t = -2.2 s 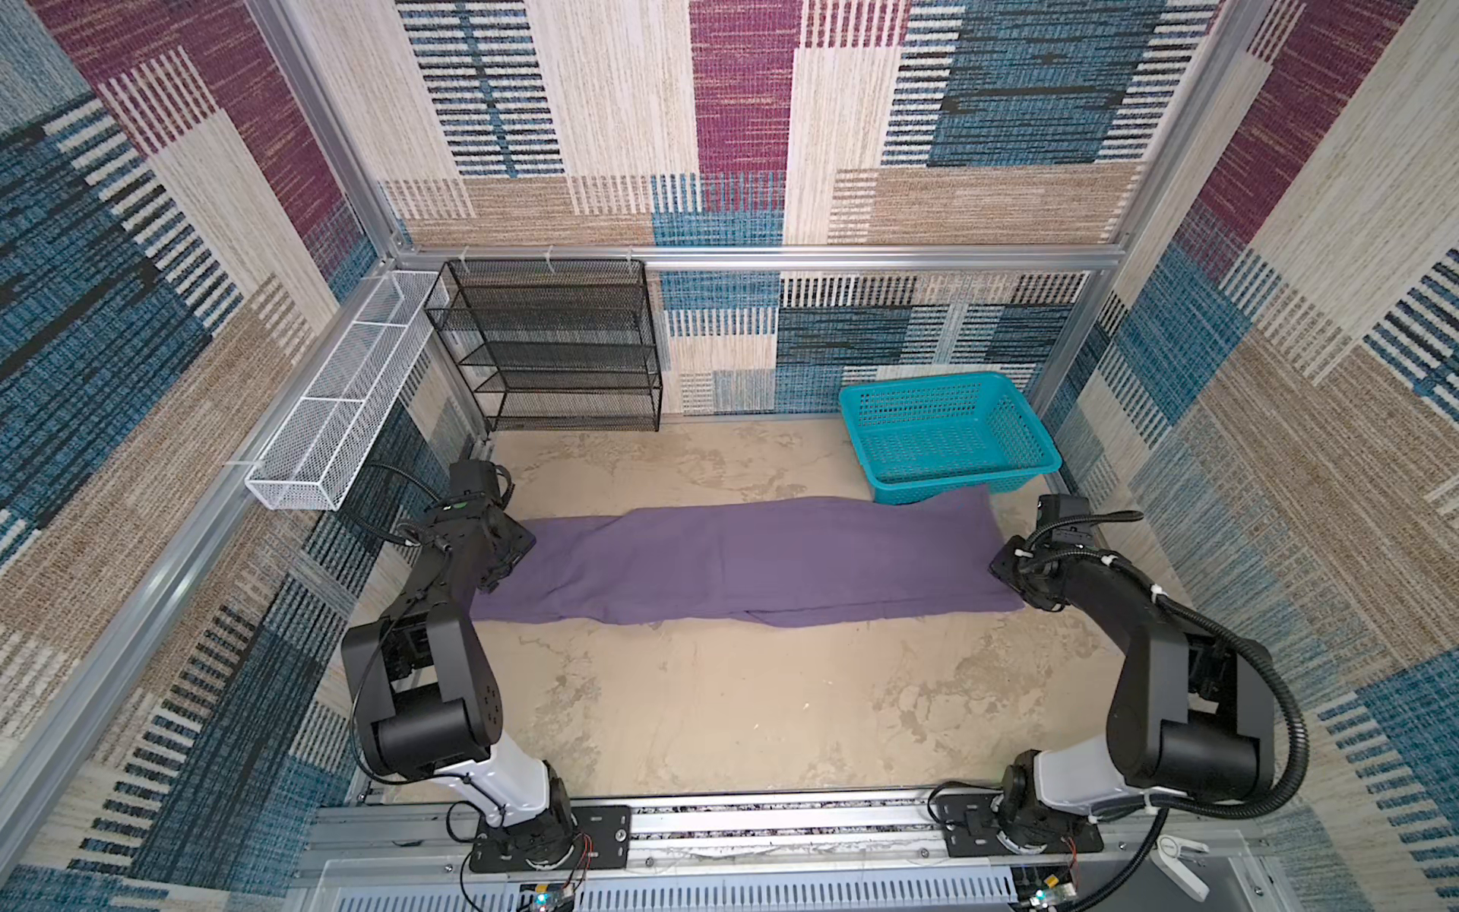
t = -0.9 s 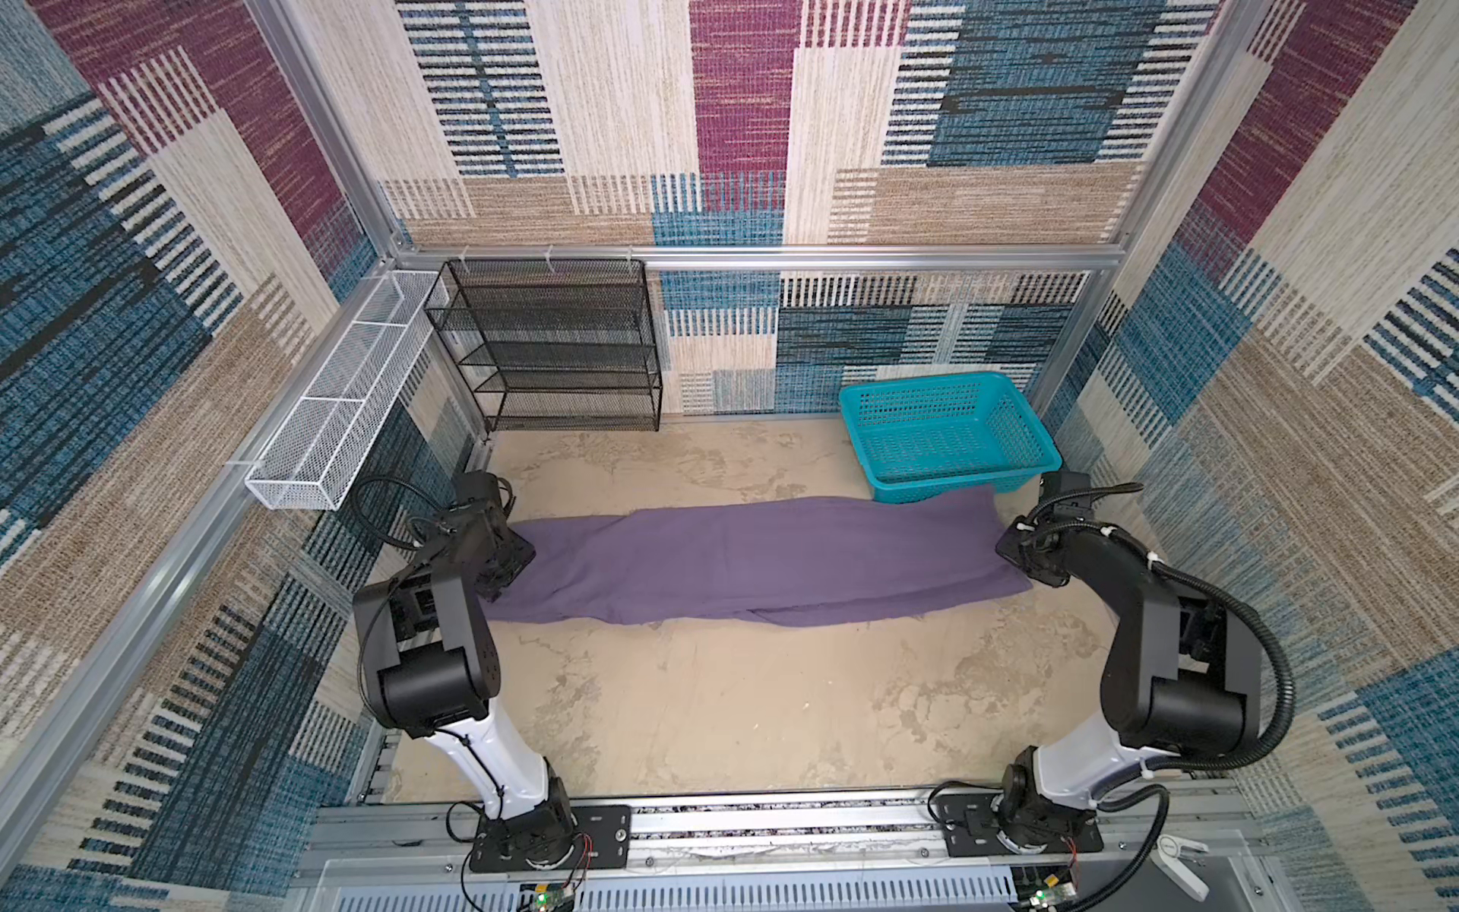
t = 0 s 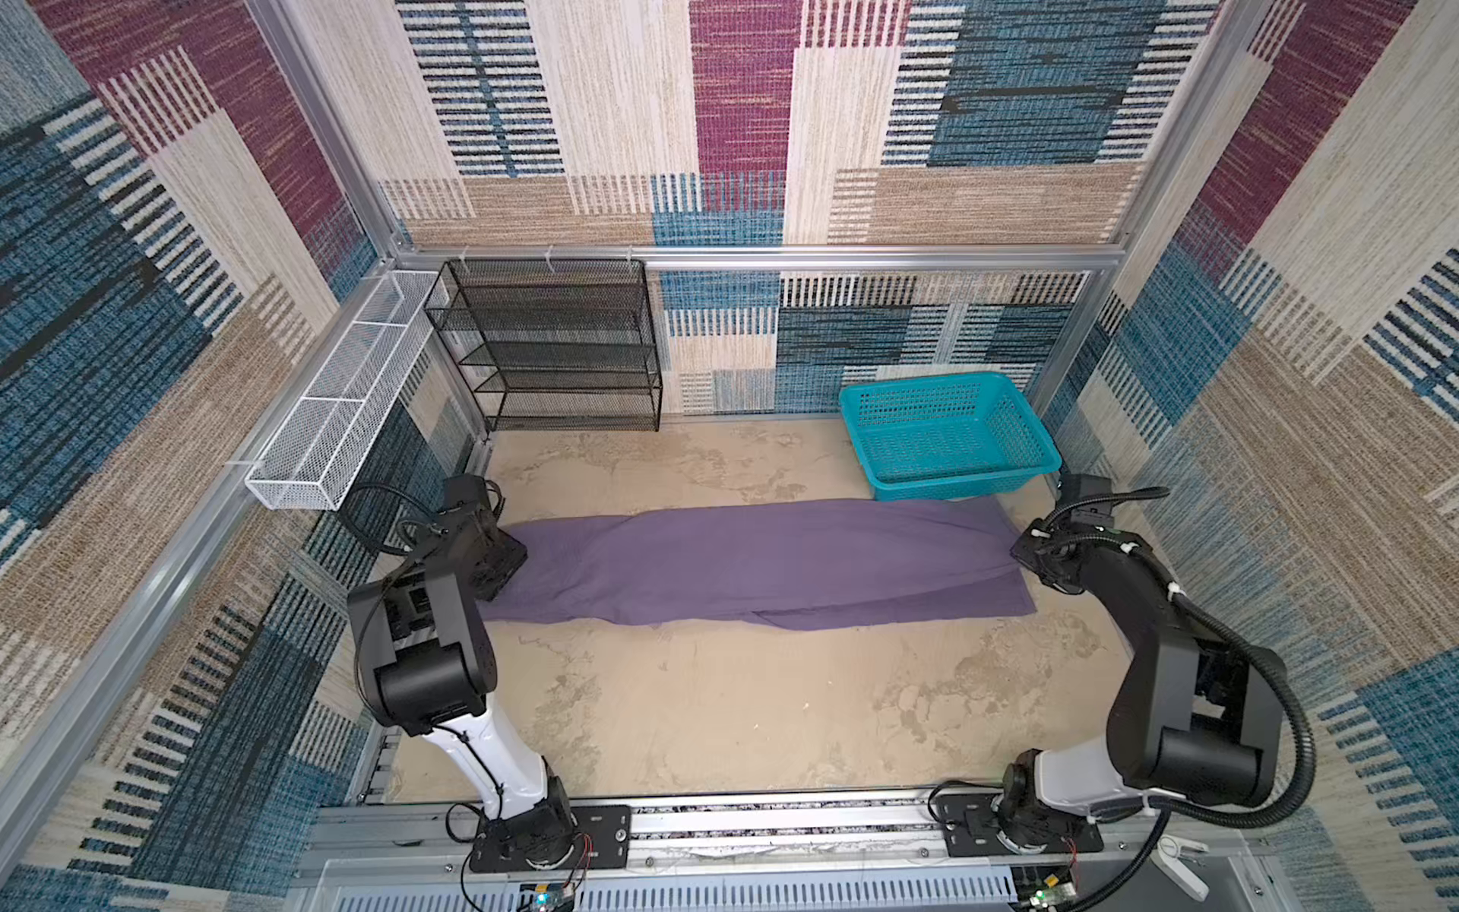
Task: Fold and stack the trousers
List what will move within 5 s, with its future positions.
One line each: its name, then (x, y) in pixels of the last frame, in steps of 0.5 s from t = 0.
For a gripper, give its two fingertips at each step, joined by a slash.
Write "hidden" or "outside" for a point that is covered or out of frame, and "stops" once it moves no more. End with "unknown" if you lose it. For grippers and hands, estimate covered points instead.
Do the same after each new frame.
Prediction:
purple trousers: (766, 565) (780, 575) (780, 580) stops
robot's left gripper: (493, 590)/(511, 568) (489, 591)/(505, 571) (507, 579)/(508, 578) (510, 580)/(511, 579) (507, 579)/(508, 578) (501, 562)/(501, 562) (559, 546)/(560, 545) (565, 600)/(566, 600) (545, 613)/(545, 613) (533, 619)/(533, 618) (530, 593)/(531, 592)
robot's right gripper: (1038, 558)/(1041, 560) (1059, 601)/(1061, 603) (1073, 576)/(1076, 578) (1085, 561)/(1087, 564) (1061, 625)/(1080, 649) (1096, 569)/(1105, 579) (1025, 584)/(1045, 601) (1028, 562)/(1055, 583) (1023, 545)/(1049, 561) (1044, 546)/(1055, 554) (1040, 532)/(1071, 557)

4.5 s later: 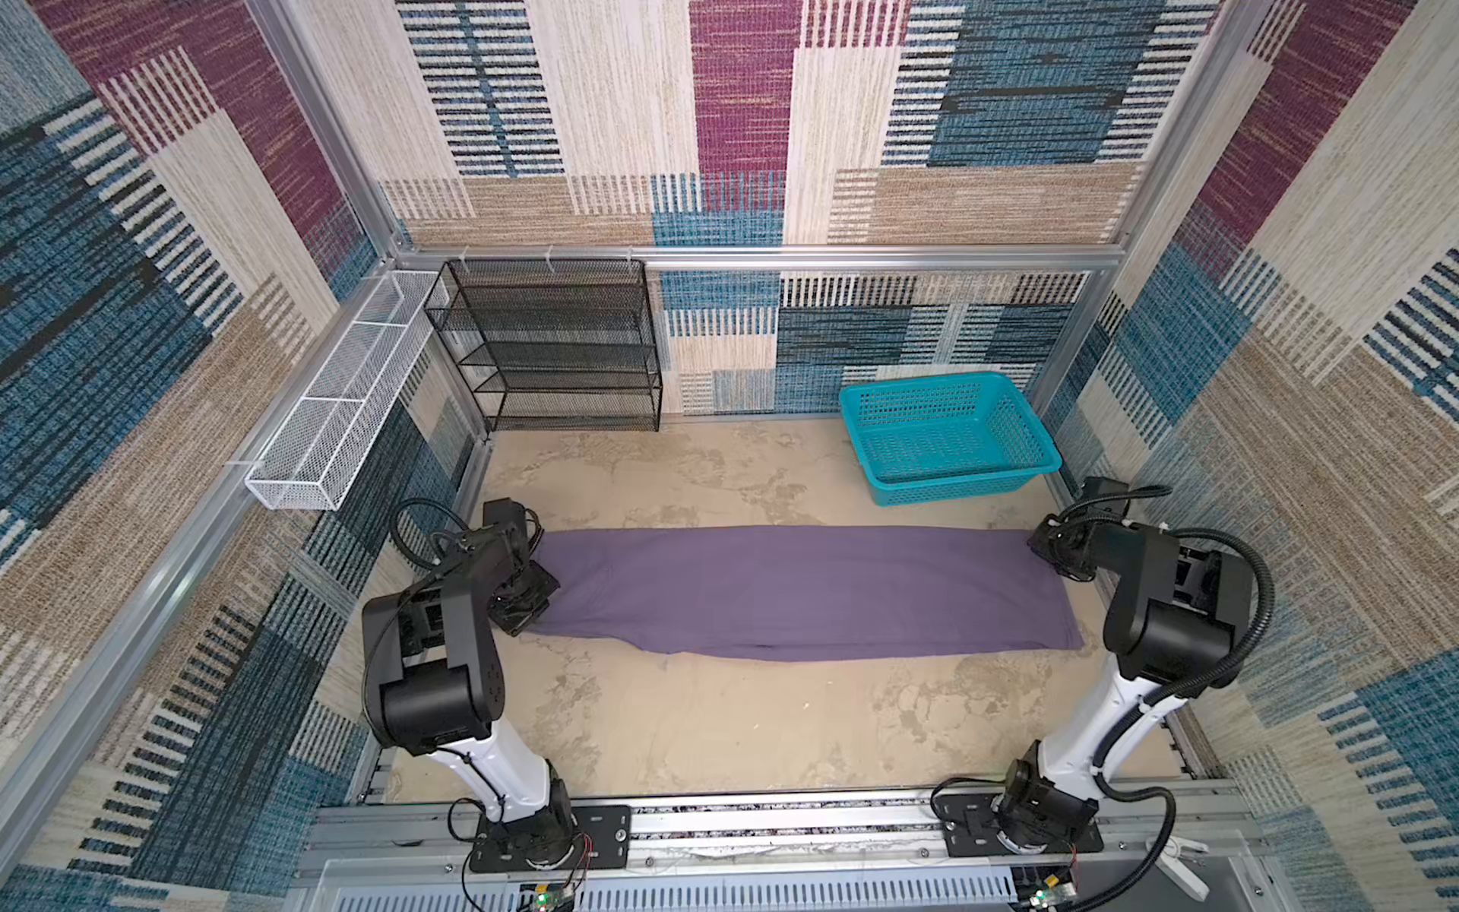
robot's left gripper: (533, 619)/(533, 618) (530, 593)/(531, 592) (671, 516)/(672, 515) (807, 549)/(807, 549) (872, 576)/(872, 577) (893, 582)/(894, 582) stops
robot's right gripper: (1044, 546)/(1055, 554) (1040, 532)/(1071, 557) (1028, 575)/(1068, 607) (1033, 594)/(1051, 614) (1047, 594)/(1082, 648) (1062, 613)/(1092, 669) (1058, 611)/(1071, 637) (1066, 617)/(1068, 621) (1067, 611)/(1069, 614) (1059, 534)/(1062, 537) (1014, 482)/(1017, 484)

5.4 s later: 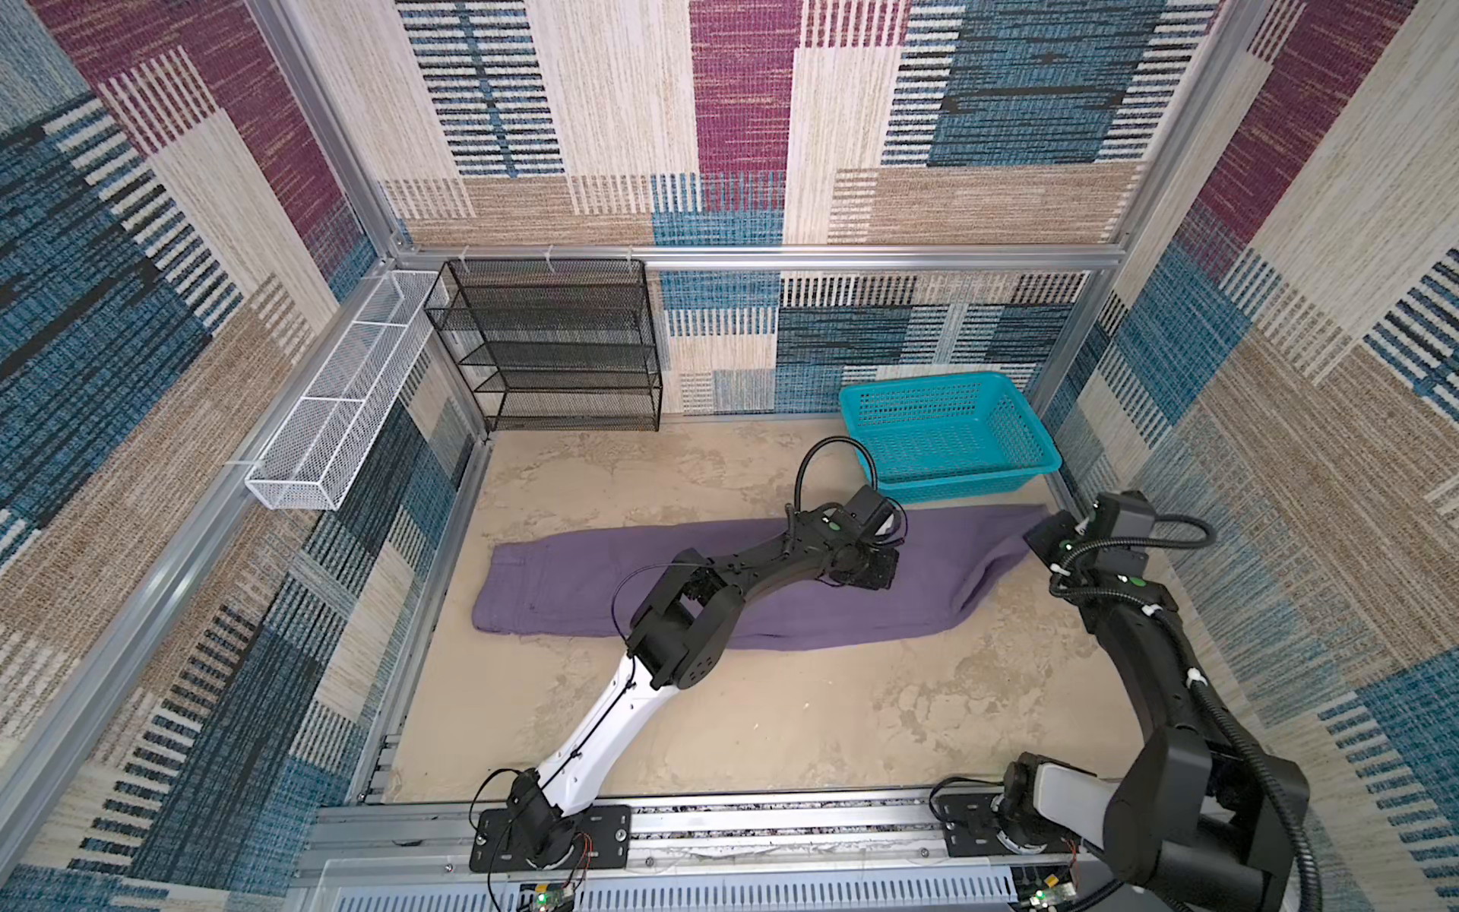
purple trousers: (764, 579) (773, 578) (771, 578) (758, 579) (729, 579) (709, 581) (693, 583) stops
robot's left gripper: (885, 583)/(886, 583) (885, 584)/(885, 584) (886, 583)/(886, 583) (873, 587)/(873, 587) (750, 536)/(750, 536) (680, 579)/(681, 579) (678, 587)/(678, 587) (673, 594)/(674, 594) (668, 595)/(669, 595) (647, 597)/(663, 589) (735, 575)/(765, 577)
robot's right gripper: (1042, 530)/(1044, 533) (1053, 620)/(1055, 624) (1095, 536)/(1097, 539) (1056, 502)/(1059, 505) (932, 466)/(935, 468) (763, 495)/(766, 495) (744, 528)/(747, 526) (731, 559)/(733, 557) (709, 594)/(711, 591) (676, 626)/(700, 598) (806, 565)/(831, 565)

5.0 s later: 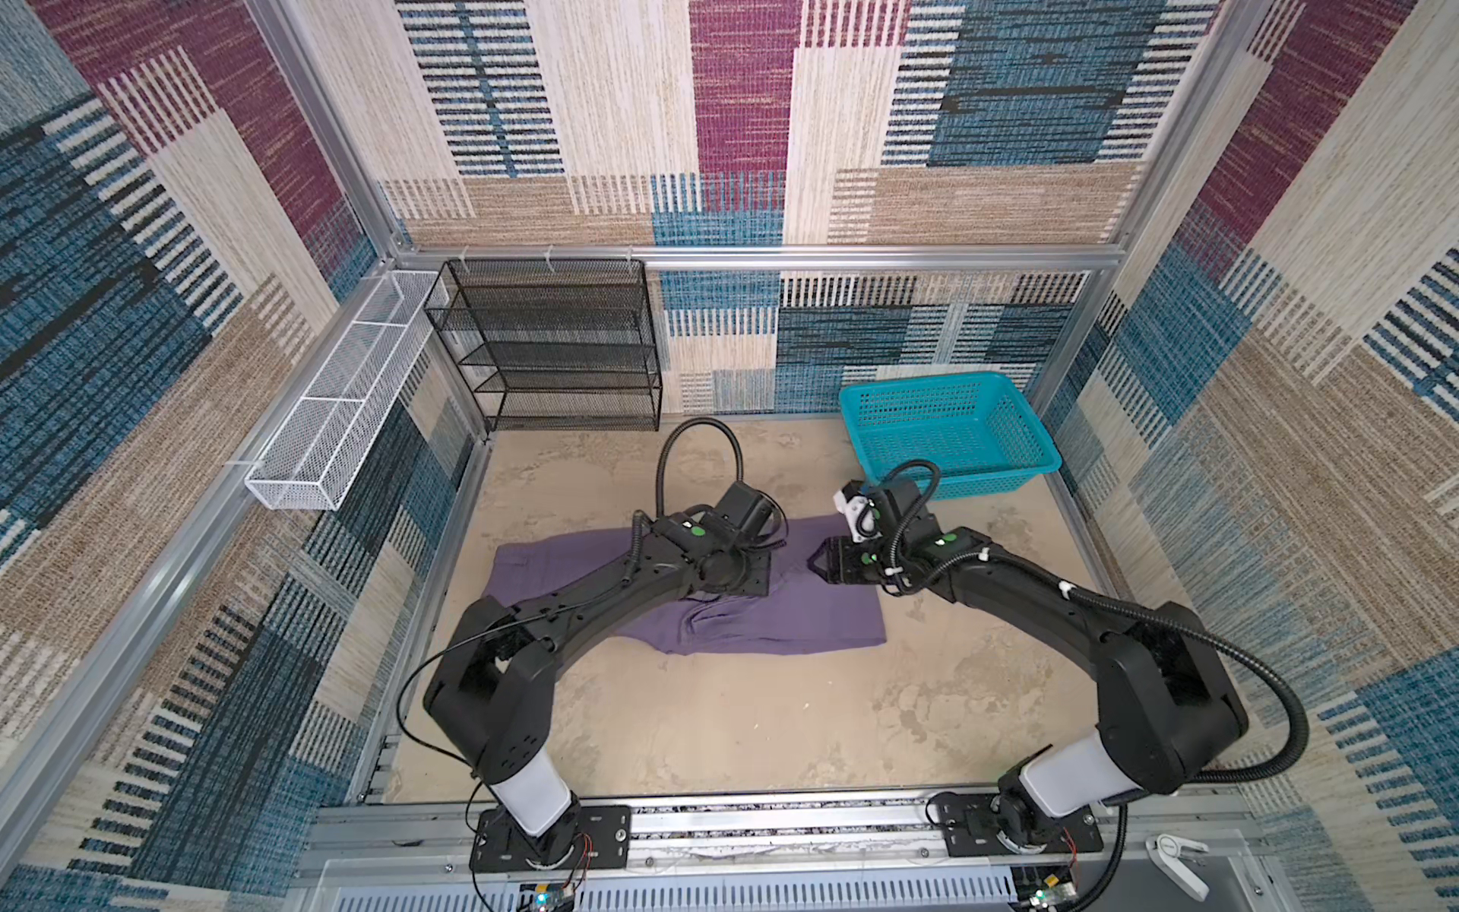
purple trousers: (689, 586) (689, 586) (689, 586) (689, 586) (689, 585) (691, 584) (690, 584) (689, 584) (713, 579) (759, 567) (783, 557)
robot's left gripper: (735, 575)/(765, 577) (765, 564)/(809, 584) (761, 564)/(793, 582) (758, 557)/(761, 558) (687, 544)/(708, 544) (672, 522)/(679, 521) (715, 563)/(715, 563) (699, 571)/(700, 571) (671, 555)/(687, 548) (602, 585)/(604, 583) (583, 598)/(585, 597)
robot's right gripper: (806, 565)/(831, 565) (852, 557)/(873, 565) (871, 558)/(891, 569) (872, 561)/(891, 572) (871, 567)/(891, 578) (871, 576)/(893, 587) (858, 566)/(884, 578) (845, 570)/(855, 573) (872, 551)/(874, 552) (902, 526)/(905, 527) (919, 481)/(922, 481)

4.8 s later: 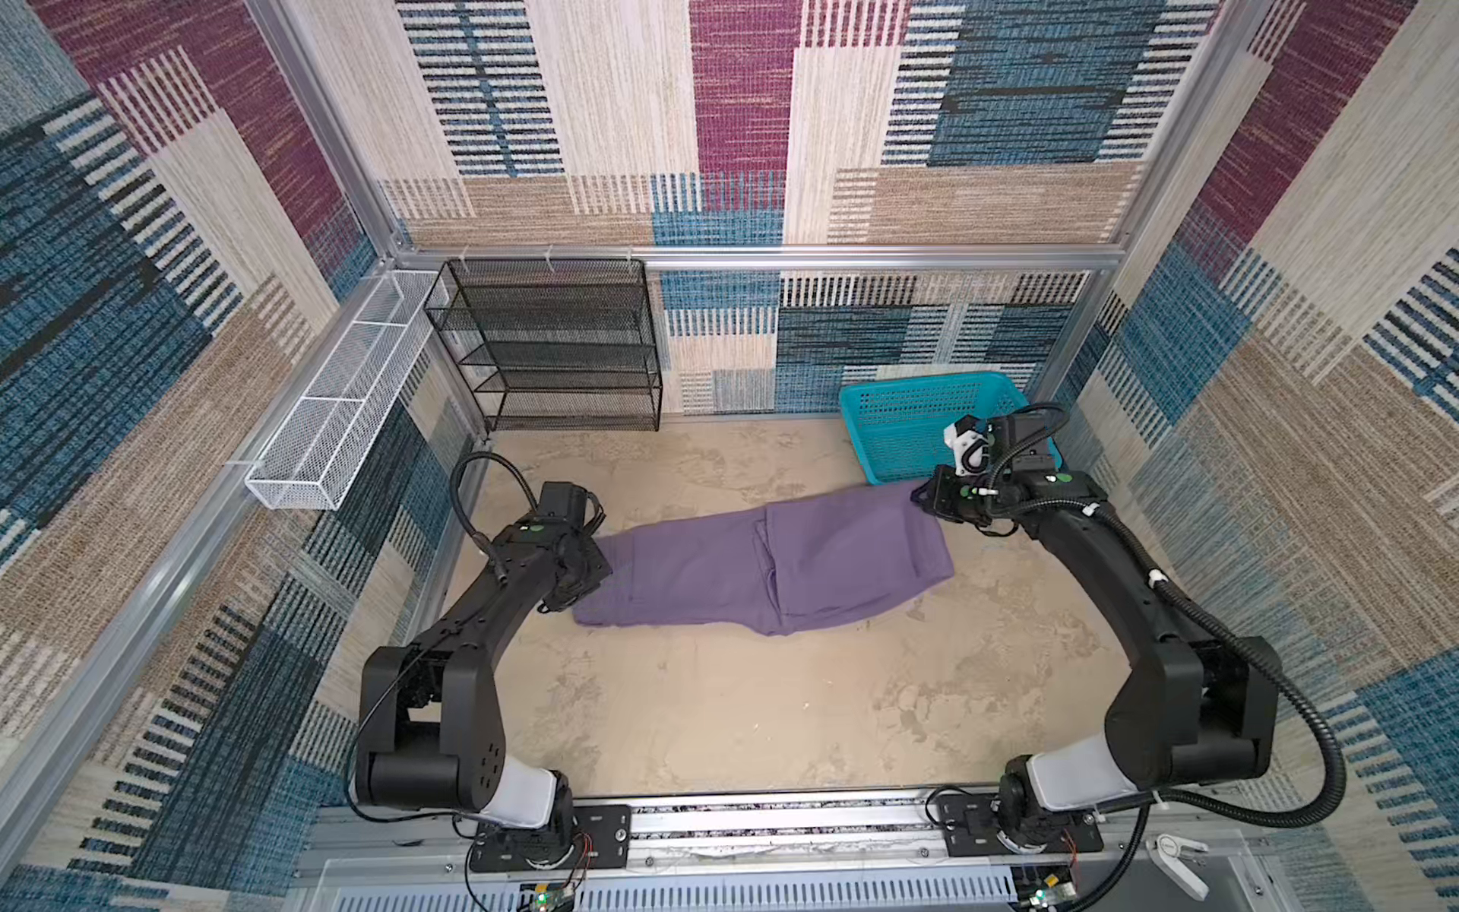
purple trousers: (775, 561) (791, 552) (770, 556) (744, 561) (718, 567) (703, 572) (689, 576) (679, 579) (681, 577) (687, 577) (717, 577)
robot's left gripper: (584, 585)/(586, 583) (595, 614)/(596, 613) (605, 610)/(607, 609) (608, 607)/(609, 606) (574, 595)/(585, 586) (555, 613)/(571, 597) (550, 622)/(576, 597) (569, 616)/(588, 599) (614, 578)/(624, 572) (650, 605)/(656, 602) (632, 622)/(635, 621)
robot's right gripper: (913, 496)/(915, 497) (915, 460)/(918, 461) (843, 460)/(846, 461) (753, 461)/(756, 462) (682, 513)/(685, 513) (626, 541)/(629, 541) (585, 552)/(607, 555) (629, 473)/(647, 469) (747, 541)/(751, 540) (754, 599)/(755, 599) (799, 609)/(800, 609)

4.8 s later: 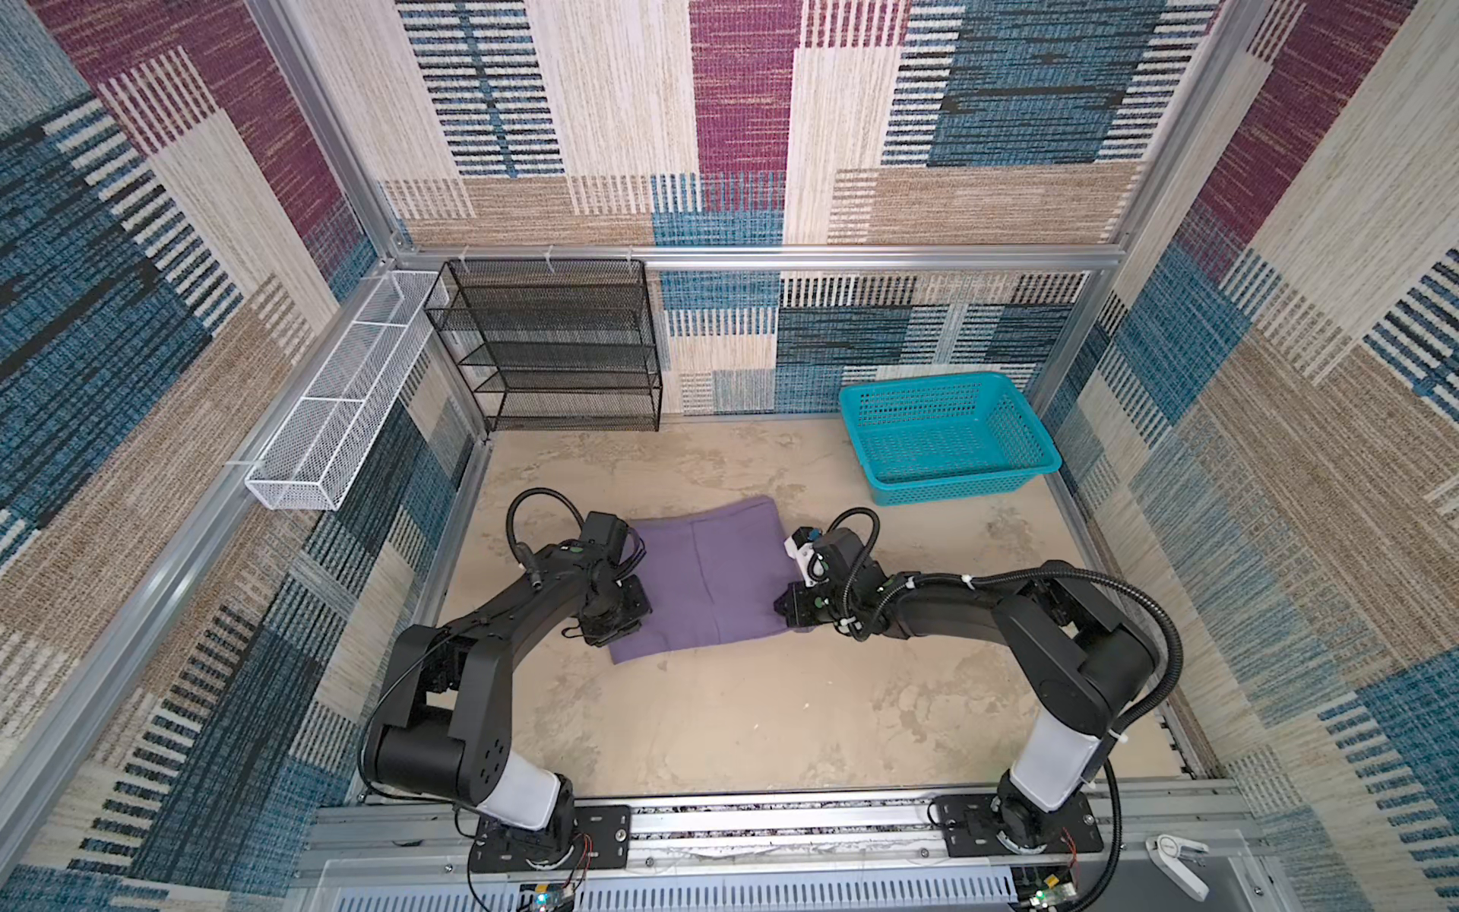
purple trousers: (702, 577) (746, 579) stops
robot's left gripper: (634, 628)/(637, 626) (632, 588)/(636, 587) (680, 536)/(681, 535) (695, 534)/(696, 534) (696, 508)/(700, 506) (644, 539)/(658, 531) (643, 574)/(666, 559) (662, 565)/(663, 564) (673, 529)/(674, 528) (683, 532)/(685, 531) (629, 545)/(647, 532)
robot's right gripper: (778, 608)/(780, 608) (831, 590)/(832, 590) (766, 589)/(767, 589) (753, 640)/(754, 640) (732, 570)/(733, 570) (719, 572)/(721, 572) (716, 581)/(723, 579) (718, 571)/(732, 567) (688, 566)/(720, 553) (663, 562)/(696, 549) (704, 567)/(741, 552)

